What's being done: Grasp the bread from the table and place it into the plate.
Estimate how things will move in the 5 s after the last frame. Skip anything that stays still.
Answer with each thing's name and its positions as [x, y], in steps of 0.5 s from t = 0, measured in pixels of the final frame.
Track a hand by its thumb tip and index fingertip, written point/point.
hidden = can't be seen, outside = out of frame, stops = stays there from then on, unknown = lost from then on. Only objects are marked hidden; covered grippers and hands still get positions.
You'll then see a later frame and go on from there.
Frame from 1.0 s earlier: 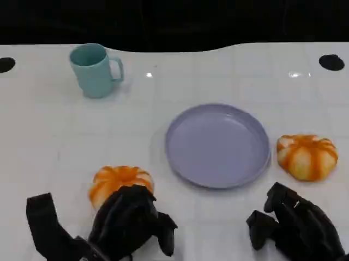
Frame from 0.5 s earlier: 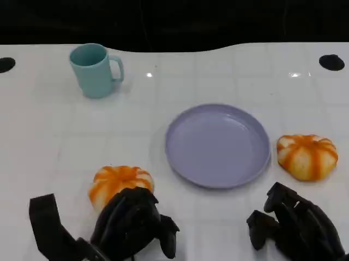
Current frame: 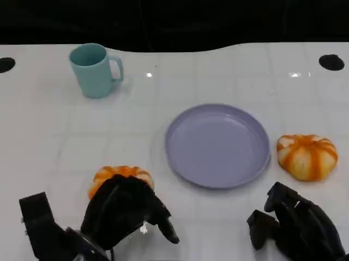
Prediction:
orange striped bread: [121, 189] [121, 189] [121, 189] [121, 189] [121, 189] [120, 188] [117, 187] [118, 180] [123, 163] [130, 143] [154, 120]
left black robot hand: [177, 242]/[151, 192] [159, 225]/[179, 167] [147, 218]/[163, 142] [139, 214]/[156, 136] [131, 205]/[147, 152] [132, 193]/[140, 162] [136, 184]/[133, 167] [130, 175]/[131, 163] [128, 157]/[133, 148] [130, 136]/[138, 130] [157, 114]/[162, 108]

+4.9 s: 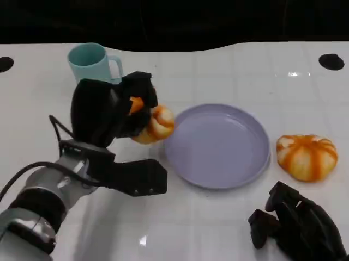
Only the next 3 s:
orange striped bread: [146, 119] [189, 123] [208, 136] [212, 139] [215, 140] stops
left black robot hand: [147, 113]/[154, 106] [198, 117]/[197, 114] [224, 138]/[219, 122] [214, 149]/[214, 111] [200, 159]/[207, 115] [182, 202]/[182, 175] [175, 240]/[162, 207]

